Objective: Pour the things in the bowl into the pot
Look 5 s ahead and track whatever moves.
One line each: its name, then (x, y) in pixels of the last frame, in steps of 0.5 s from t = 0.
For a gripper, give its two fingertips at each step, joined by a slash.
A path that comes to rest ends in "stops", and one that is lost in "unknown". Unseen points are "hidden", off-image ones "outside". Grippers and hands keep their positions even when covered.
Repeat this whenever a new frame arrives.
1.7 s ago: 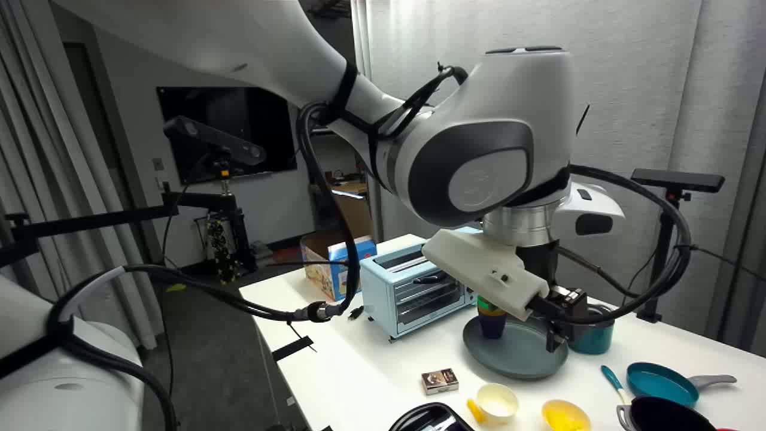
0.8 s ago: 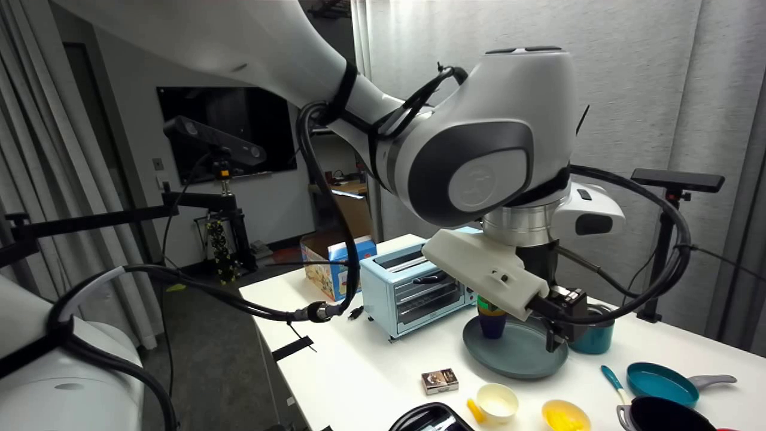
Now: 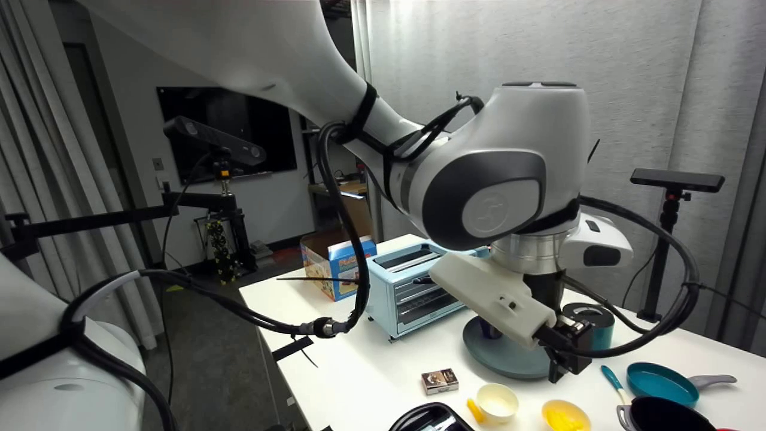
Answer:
gripper: (555, 376)/(501, 336) (558, 423)/(505, 376) outside/(528, 400) outside/(536, 399) outside/(540, 402) outside/(545, 409) outside/(564, 423) outside/(574, 429) outside outside outside

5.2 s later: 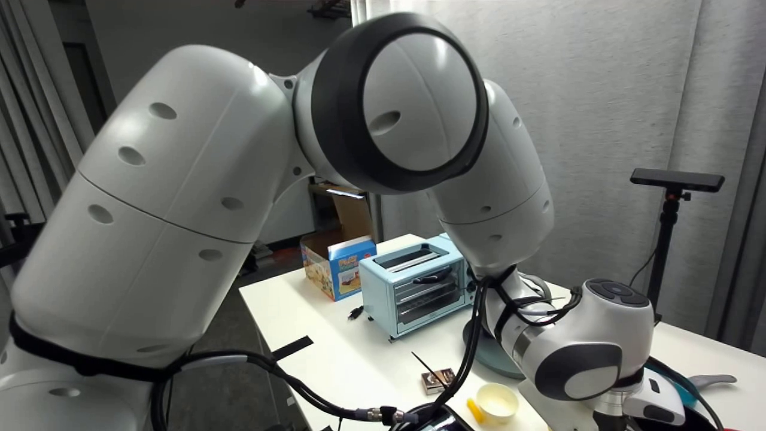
small cream bowl: hidden hidden (579, 423) (582, 413) (607, 392) (633, 372) (667, 370) (694, 409) (660, 424) (660, 423) (656, 418)
yellow food pieces: hidden hidden (577, 424) (581, 415) (606, 394) (630, 373) (665, 371) (692, 410) (658, 425) stops
gripper: outside outside outside (590, 430)/(589, 429) (582, 400)/(580, 399) (619, 370)/(617, 369) (701, 375)/(699, 374) outside outside outside (685, 424)/(683, 423)

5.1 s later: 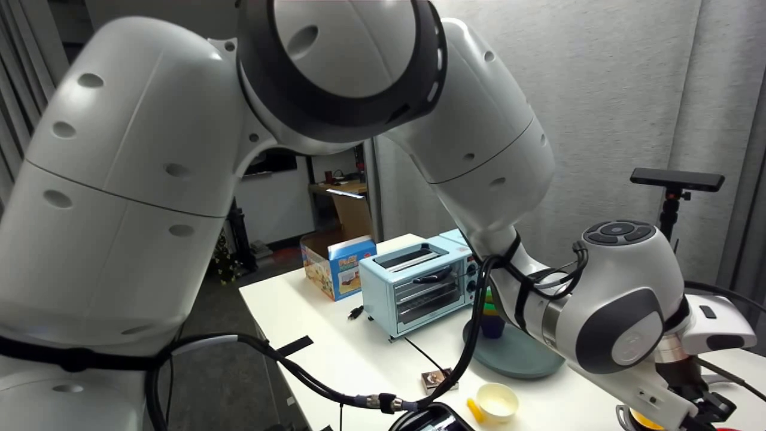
small cream bowl: (656, 417) (668, 411) (675, 414) (671, 402) (679, 393) (691, 386) (698, 384) (701, 383) (684, 386) (663, 388) (639, 384)
yellow food pieces: (655, 419) (667, 415) (675, 418) (671, 406) (671, 402) (671, 401) hidden hidden hidden hidden hidden
gripper: (684, 422)/(682, 421) (699, 415)/(696, 414) (708, 415)/(706, 414) (690, 389)/(688, 389) (695, 382)/(693, 382) (702, 369)/(700, 369) (709, 365)/(707, 366) (714, 368)/(712, 369) (694, 379)/(692, 379) (672, 386)/(671, 386) (649, 389)/(647, 388)

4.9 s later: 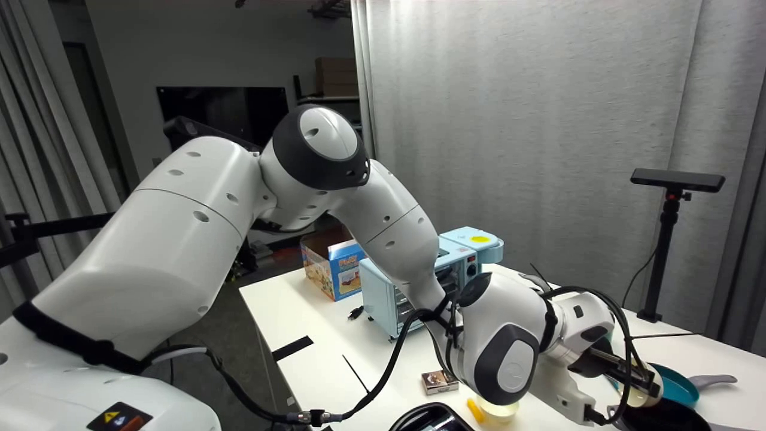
small cream bowl: (639, 384) (639, 383) (676, 387) (660, 372) (624, 364) (604, 371) (589, 384) (572, 375) (557, 373) (559, 408) hidden
gripper: (651, 390)/(649, 389) (649, 391)/(647, 390) (690, 385)/(688, 384) (678, 367)/(677, 366) (636, 370)/(635, 369) (620, 376)/(618, 376) (602, 400)/(601, 398) (590, 385)/(589, 383) (579, 382)/(577, 380) outside outside

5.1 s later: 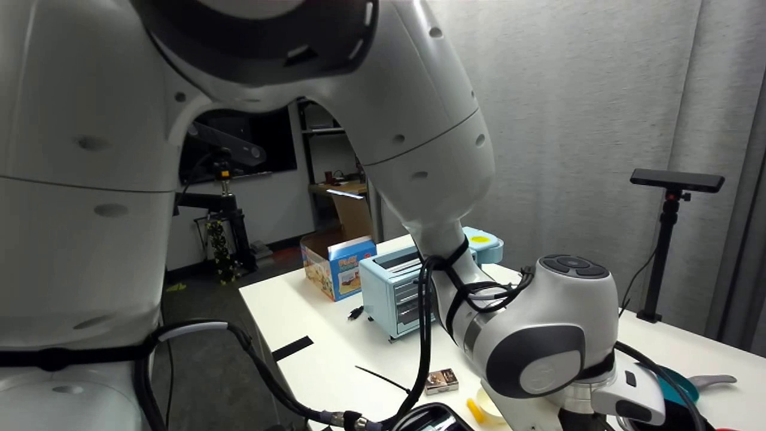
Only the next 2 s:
gripper: outside outside outside (596, 412)/(547, 378) (572, 368)/(524, 341)

